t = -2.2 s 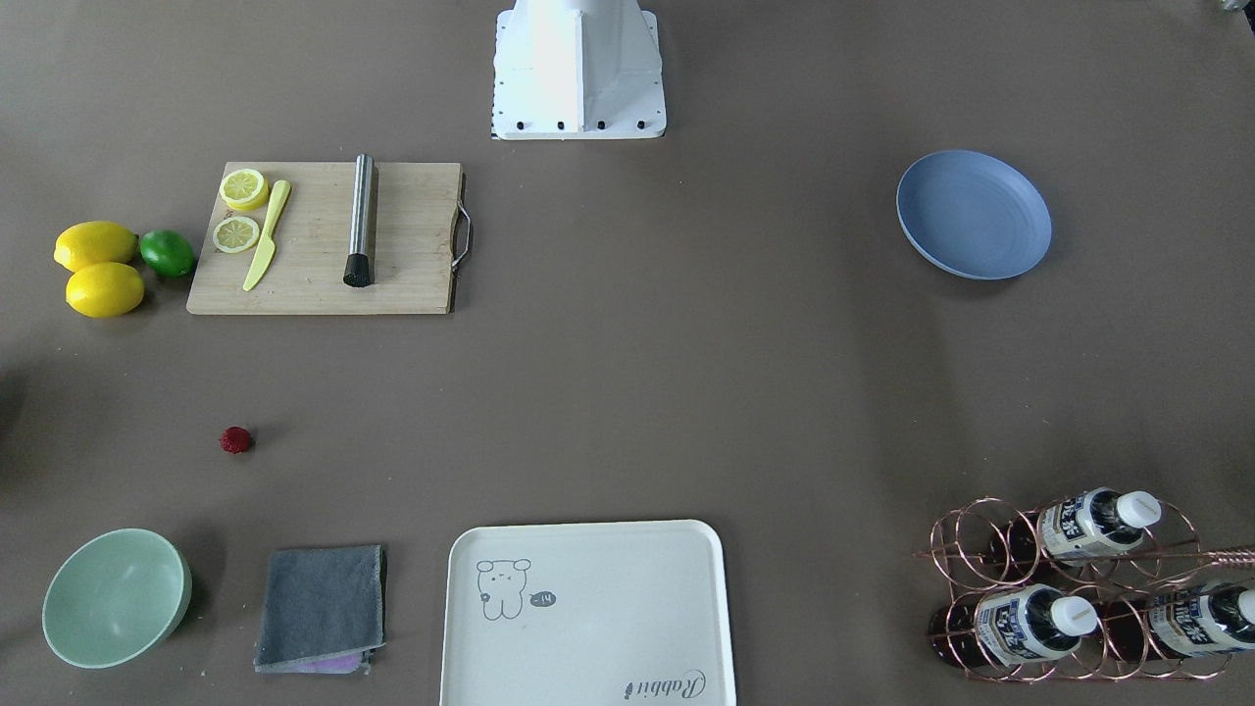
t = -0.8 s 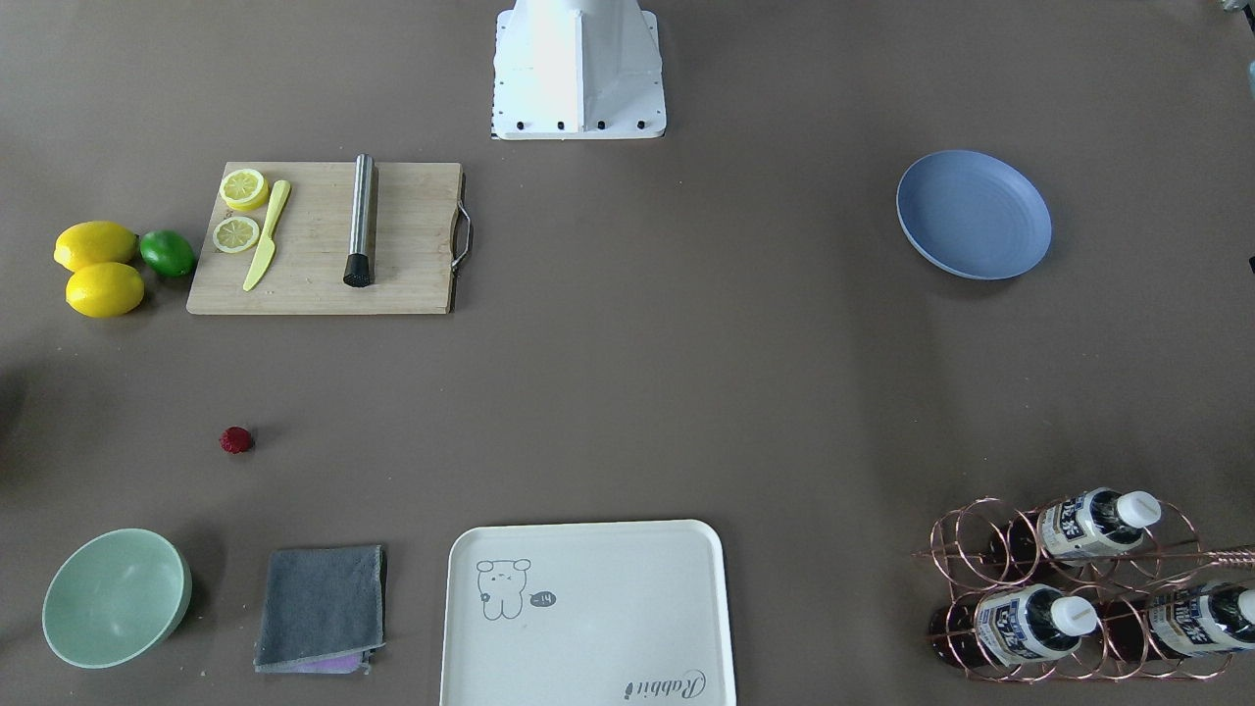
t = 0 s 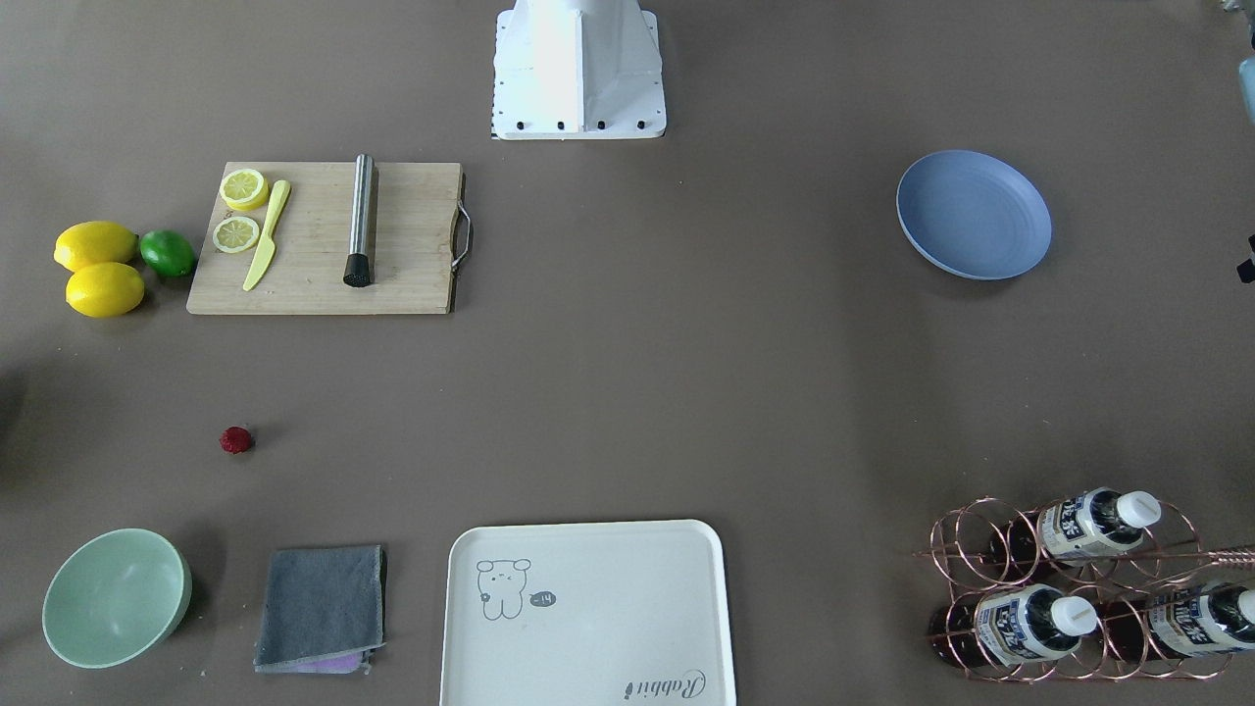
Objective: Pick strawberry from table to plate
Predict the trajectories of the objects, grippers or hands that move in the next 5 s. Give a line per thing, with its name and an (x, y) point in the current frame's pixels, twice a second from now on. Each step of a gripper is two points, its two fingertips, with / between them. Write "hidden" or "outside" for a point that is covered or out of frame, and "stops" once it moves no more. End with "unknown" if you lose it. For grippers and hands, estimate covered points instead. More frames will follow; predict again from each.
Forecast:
blue plate: (975, 214) (975, 214) (975, 214) (975, 214) (975, 214) (975, 214) (975, 214) (975, 214) (958, 218) (940, 222) (885, 254)
robot's left gripper: outside/(1224, 279) (1203, 305)/(1139, 298) (1107, 311)/(1049, 299) (1074, 291)/(1025, 274) (1056, 285)/(1016, 266) (1052, 273)/(1016, 254) (1044, 262)/(1011, 244) (1042, 250)/(1017, 236) (1030, 246)/(1019, 241) (1012, 234)/(1009, 232) (961, 266)/(958, 265)
robot's right gripper: outside outside (14, 309)/outside (80, 324)/outside (91, 324)/(8, 351) (89, 320)/(8, 346) (90, 319)/(9, 346) (91, 318)/(10, 345) (92, 319)/(10, 344) (97, 323)/(16, 348) (145, 349)/(65, 370)

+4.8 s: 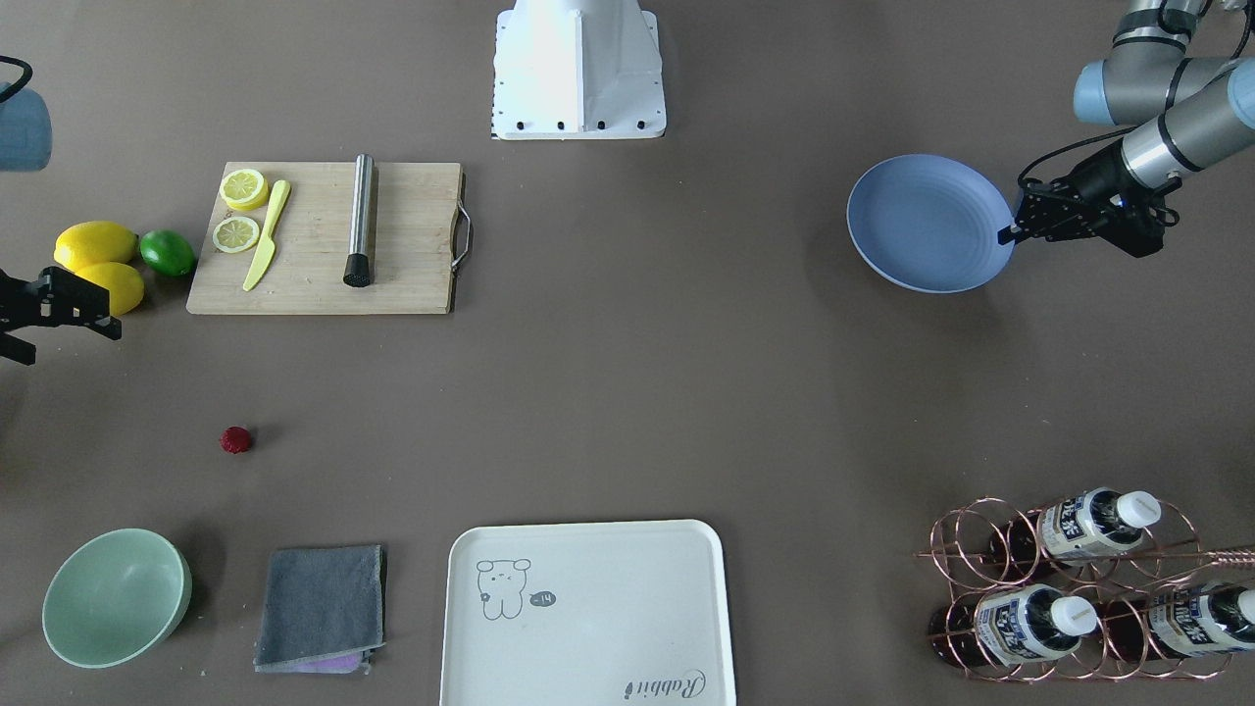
blue plate: (931, 224) (835, 287) (734, 322) (669, 332) (646, 334) (623, 335) stops
red strawberry: (235, 439) (235, 439) (235, 439) (235, 439) (235, 439) (235, 439) (346, 403) (460, 365) (557, 333) hidden hidden
robot's left gripper: (992, 243)/(989, 242) (918, 294)/(916, 293) (809, 325)/(807, 325) (734, 321)/(731, 320) (709, 314)/(706, 314) (710, 312)/(691, 312) (739, 315)/(698, 314) (865, 344)/(811, 337) (978, 355)/(921, 345) (1011, 351)/(954, 340) (1013, 348)/(957, 337)
robot's right gripper: (114, 332)/(33, 356) (175, 374)/(97, 393) (239, 417)/(163, 435) (271, 438)/(199, 456) (264, 439)/(209, 452) (252, 442)/(226, 448) (342, 424)/(316, 429) (519, 360)/(495, 362) (608, 328)/(585, 329) (623, 337)/(601, 338) (630, 338)/(587, 340)

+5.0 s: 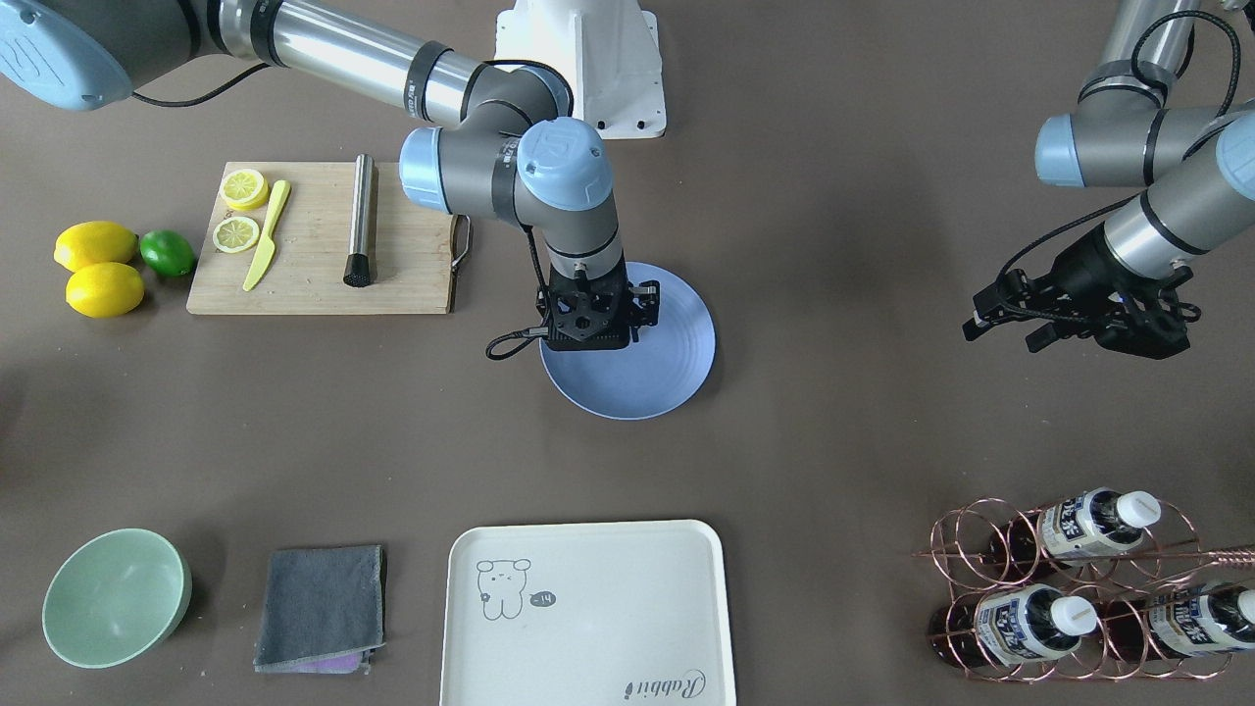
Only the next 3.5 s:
robot's left gripper: (1014, 348)/(957, 337) (1103, 352)/(1042, 337) outside/(1213, 319) outside outside outside stops
robot's right gripper: (632, 339)/(584, 340) (508, 365)/(433, 371) (95, 402)/(2, 425) outside outside stops

